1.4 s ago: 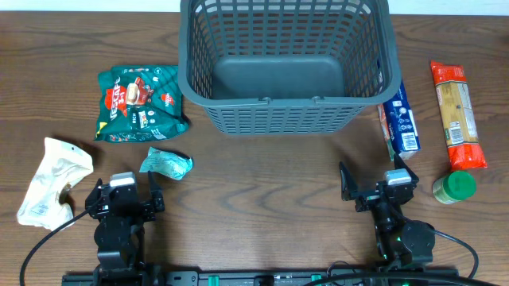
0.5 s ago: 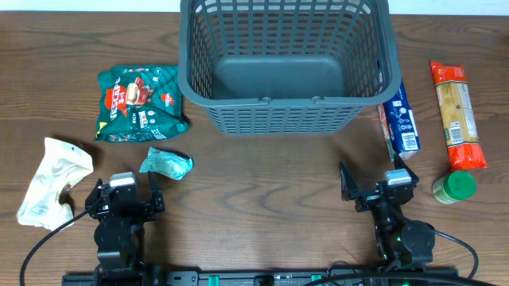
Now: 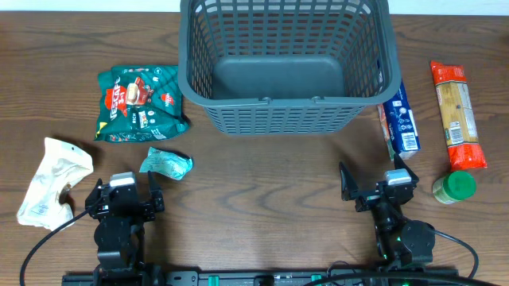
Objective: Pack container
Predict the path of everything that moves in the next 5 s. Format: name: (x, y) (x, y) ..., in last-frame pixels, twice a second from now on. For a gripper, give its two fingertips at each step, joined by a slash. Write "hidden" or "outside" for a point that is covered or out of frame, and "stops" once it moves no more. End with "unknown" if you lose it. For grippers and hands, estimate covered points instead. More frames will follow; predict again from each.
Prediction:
blue tissue multipack: (398, 118) (398, 118) (398, 118) (398, 118) (398, 118) (398, 118) (398, 118) (397, 117) (395, 116) (395, 116) (430, 88)
robot's right gripper: (347, 163)/(389, 156) (347, 163)/(389, 156) (347, 162)/(387, 156) (412, 130)/(471, 138) outside (453, 43)/(497, 48) (406, 100)/(438, 106) (385, 99)/(414, 98) (373, 113)/(400, 110) (386, 115)/(388, 114) (434, 76)/(437, 76)

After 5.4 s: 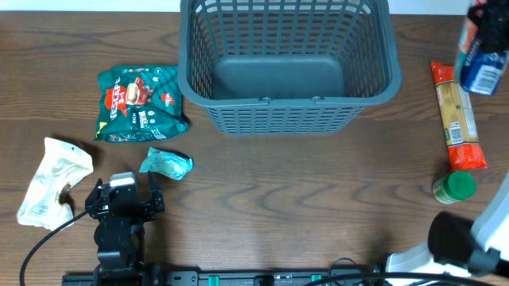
blue tissue multipack: (482, 41) (413, 48) (344, 55) (287, 65) (279, 86) (270, 107) stops
robot's right gripper: outside (335, 5)/(337, 1) (292, 66)/(292, 63) (283, 86)/(287, 51) (299, 52)/(323, 15) (495, 39)/outside (503, 74)/outside (441, 114)/(480, 118) (429, 128)/(465, 131) stops

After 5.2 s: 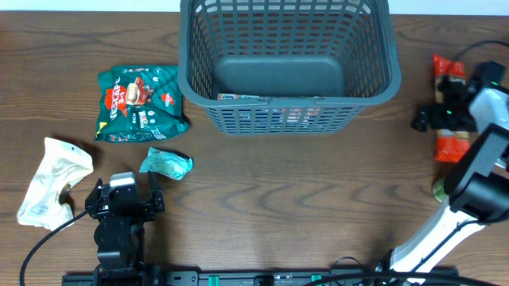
orange spaghetti packet: (451, 108) (428, 96) (428, 96) (428, 96) (428, 96) (428, 96) (435, 97) (439, 99) (431, 66) (420, 24) (372, 42)
robot's right gripper: (416, 124)/(451, 124) (394, 116)/(428, 113) (402, 94)/(438, 93) (446, 74)/(486, 89) (429, 89)/(464, 104) (413, 101)/(446, 116) (423, 110)/(442, 121) (436, 116)/(436, 116) (481, 51)/(482, 51) (410, 0)/(410, 0) (332, 35)/(332, 35)

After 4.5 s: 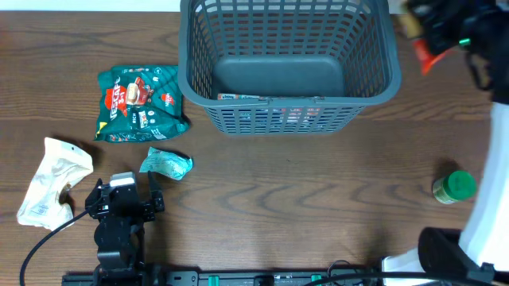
orange spaghetti packet: (420, 24) (372, 42) (323, 60) (285, 75) stops
robot's right gripper: (410, 0)/(410, 0) (332, 35)/(332, 35) (310, 58)/(310, 58) (293, 69)/(309, 38) (342, 20)/(390, 7) (455, 45)/(504, 74) (480, 82)/(507, 122) (454, 139)/(475, 176) (451, 176)/(466, 212) (446, 174)/(461, 209) (448, 173)/(461, 207)

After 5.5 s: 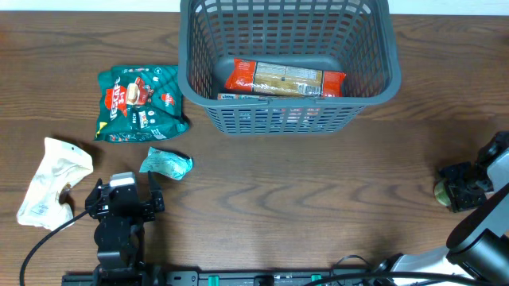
green-lidded jar: (455, 189) (453, 187) (459, 128) (469, 24) (412, 5) hidden hidden (328, 83) stops
robot's right gripper: (442, 185)/(451, 205) (440, 181)/(450, 202) (453, 126)/(467, 145) (459, 13)/(490, 23) (341, 23)/(372, 19) (311, 61)/(335, 56) (313, 76)/(335, 74) (314, 77)/(344, 75) (306, 36)/(341, 31) (469, 10)/outside (483, 18)/outside

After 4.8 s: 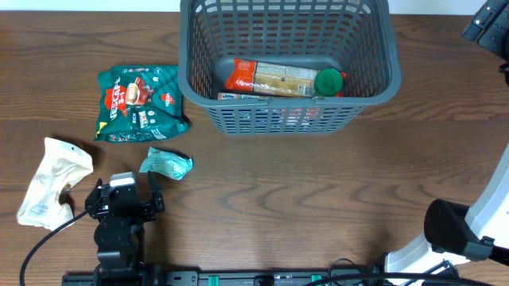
green Nescafe bag: (141, 104) (141, 104) (141, 104) (141, 104) (141, 104) (141, 104) (142, 103) (141, 98) (117, 61) (152, 17) (259, 22)
robot's left gripper: (104, 180)/(148, 174) (109, 179)/(153, 173) (93, 129)/(141, 125) (97, 82)/(146, 82) (86, 82)/(130, 76) (113, 104)/(149, 98) (127, 111)/(148, 107) (141, 107)/(145, 107) (90, 52)/(96, 51) outside outside/(258, 1)

